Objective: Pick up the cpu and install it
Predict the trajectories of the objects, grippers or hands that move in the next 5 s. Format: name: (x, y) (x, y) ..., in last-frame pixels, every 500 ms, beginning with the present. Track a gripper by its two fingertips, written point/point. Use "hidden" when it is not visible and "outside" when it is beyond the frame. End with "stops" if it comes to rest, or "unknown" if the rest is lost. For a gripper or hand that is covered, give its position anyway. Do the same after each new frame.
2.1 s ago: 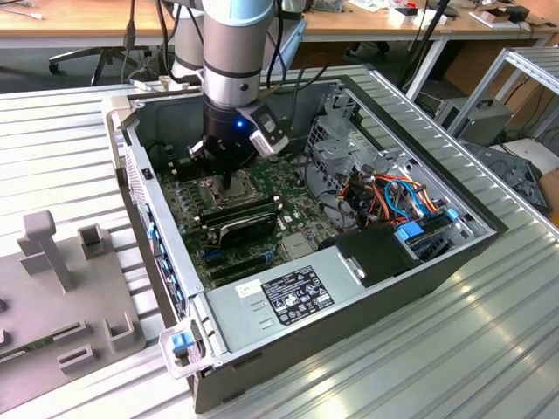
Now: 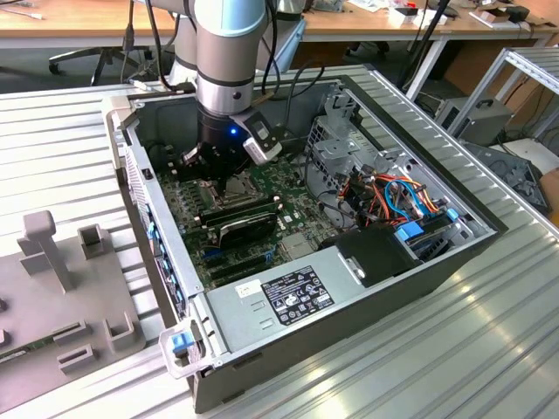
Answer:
gripper: (221, 190)/(221, 190) (221, 188)/(221, 188) (221, 187)/(221, 187) (221, 185)/(221, 185) (212, 187)/(211, 187) (207, 187)/(207, 187) (203, 180)/(203, 180) (203, 175)/(203, 176) (202, 173)/(202, 173) (199, 167)/(198, 167) (197, 165)/(196, 165)

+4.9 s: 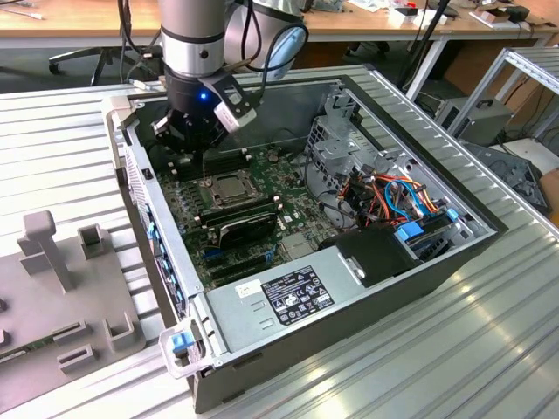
metal CPU socket lever: (203, 168) (203, 168) (203, 168) (205, 168) (207, 168) (210, 168) (211, 168) stops
gripper: (197, 165)/(197, 165) (196, 162)/(195, 162) (197, 161)/(196, 161) (202, 160)/(201, 160) (207, 159)/(207, 159) (212, 158)/(211, 159) (216, 158)/(216, 158) (220, 158)/(220, 158) (224, 157)/(224, 157) stops

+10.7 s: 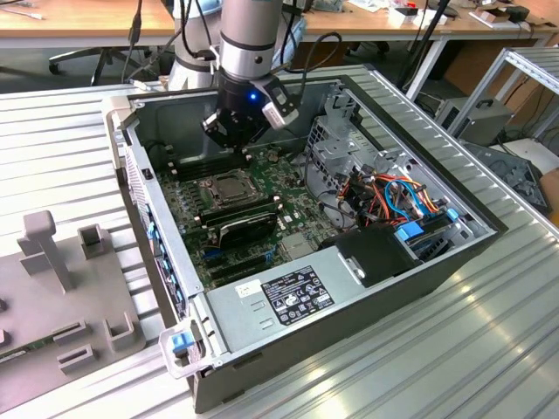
gripper: (235, 159)/(235, 159) (245, 163)/(245, 163) (246, 164)/(245, 164) (246, 165)/(245, 166) (247, 166)/(246, 166) (246, 167)/(246, 167) (245, 167)/(244, 168) (243, 168)/(243, 168) (244, 164)/(244, 164) (244, 161)/(244, 161) (244, 159)/(244, 159)

